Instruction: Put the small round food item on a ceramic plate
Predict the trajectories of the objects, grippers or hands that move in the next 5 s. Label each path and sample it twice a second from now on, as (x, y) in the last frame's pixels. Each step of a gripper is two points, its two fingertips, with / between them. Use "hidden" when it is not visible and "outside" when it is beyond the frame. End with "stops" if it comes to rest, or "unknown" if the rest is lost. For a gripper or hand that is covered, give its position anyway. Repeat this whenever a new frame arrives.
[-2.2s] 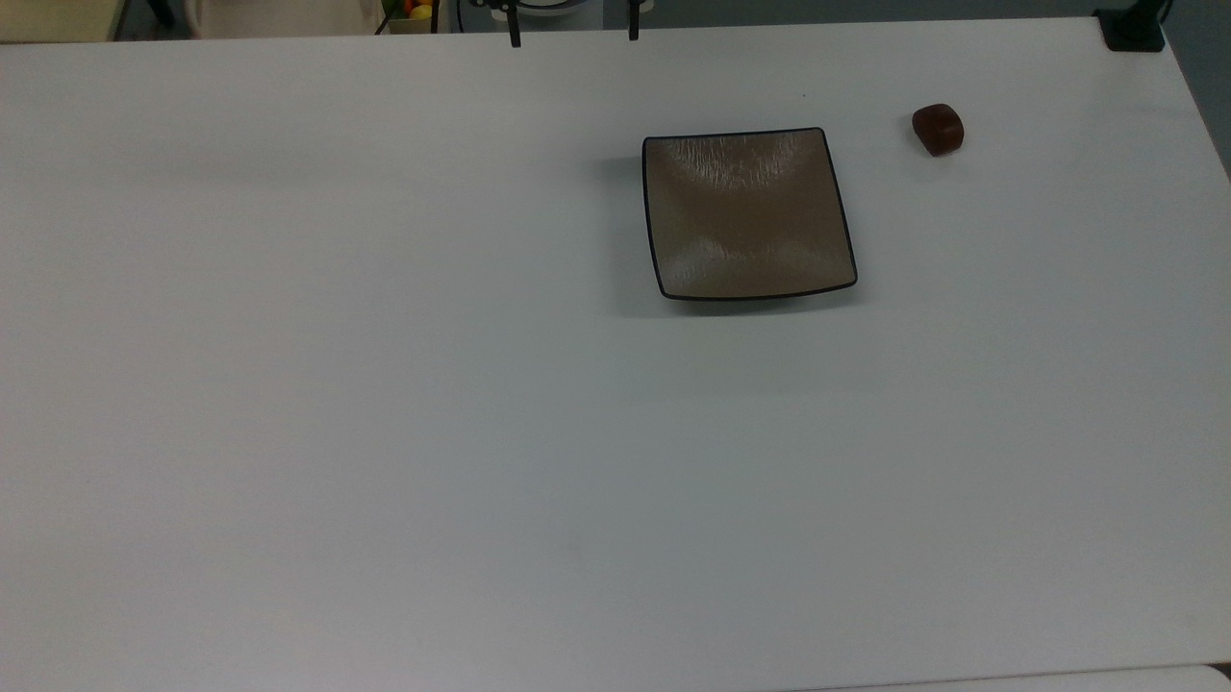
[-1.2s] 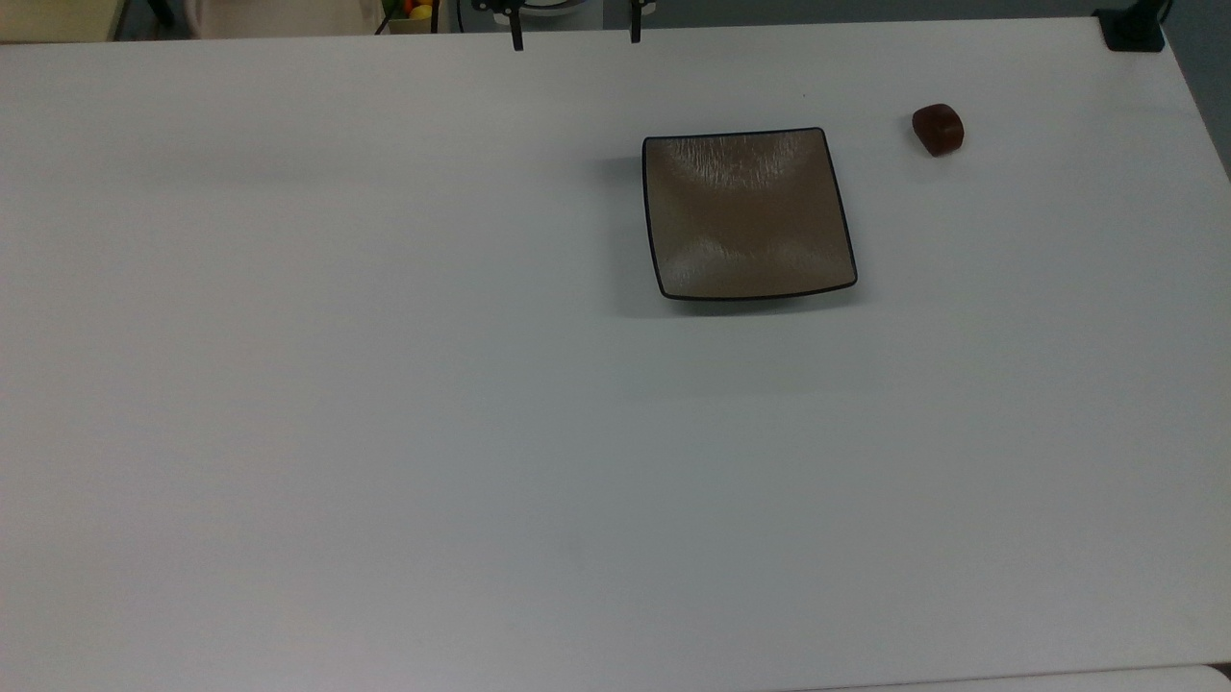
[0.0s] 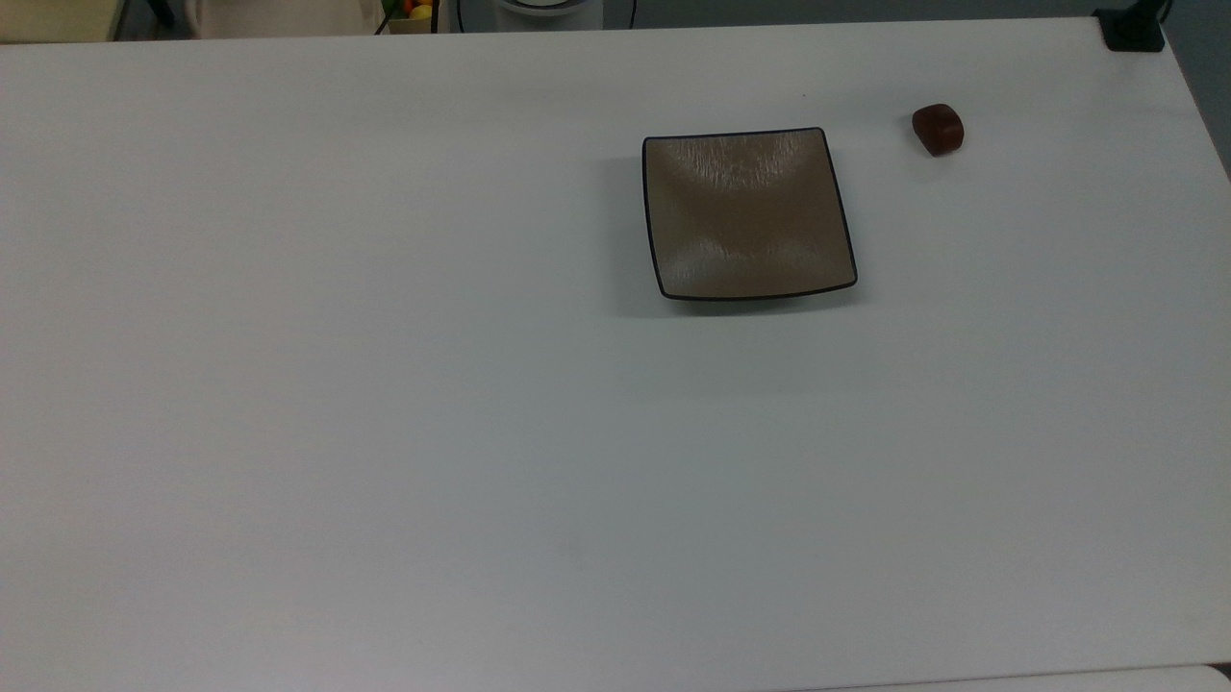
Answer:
small brown food item: (937, 129) (937, 129) (937, 129) (937, 129) (937, 129) (937, 129) (937, 130) (941, 129) (947, 112) (933, 77) (873, 87)
gripper: outside outside (883, 37)/(963, 18) (901, 75)/(976, 55) (908, 111)/(980, 89) (907, 131)/(977, 111) (915, 137)/(966, 121) (928, 137)/(949, 131) (934, 122)/(953, 117) (921, 74)/(942, 71) (850, 90)/(874, 86)

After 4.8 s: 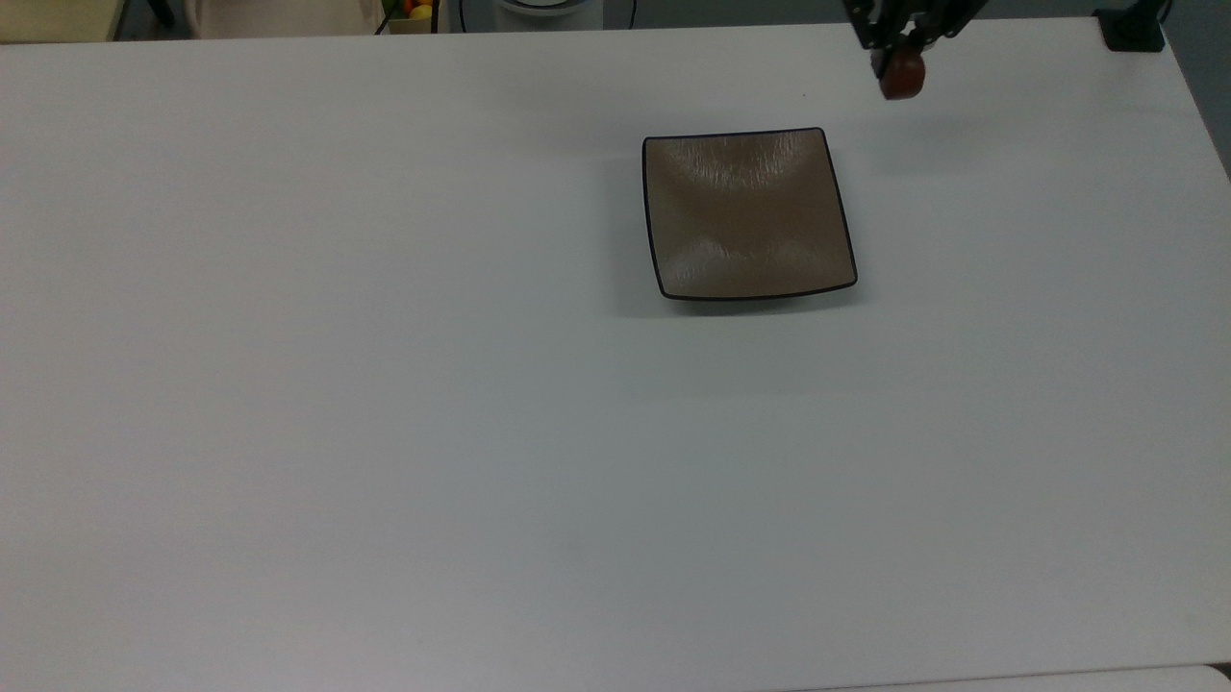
small brown food item: (900, 71) (813, 123) (772, 167) (759, 205) (752, 224) stops
gripper: (880, 73)/(904, 70) (783, 125)/(808, 120) (754, 170)/(777, 166) (742, 210)/(763, 206) (738, 225)/(760, 221) (715, 228)/(774, 218) (714, 226)/(793, 213) (671, 157)/(763, 150) (555, 27)/(662, 33) (435, 3)/(542, 16) (503, 22)/(610, 21)

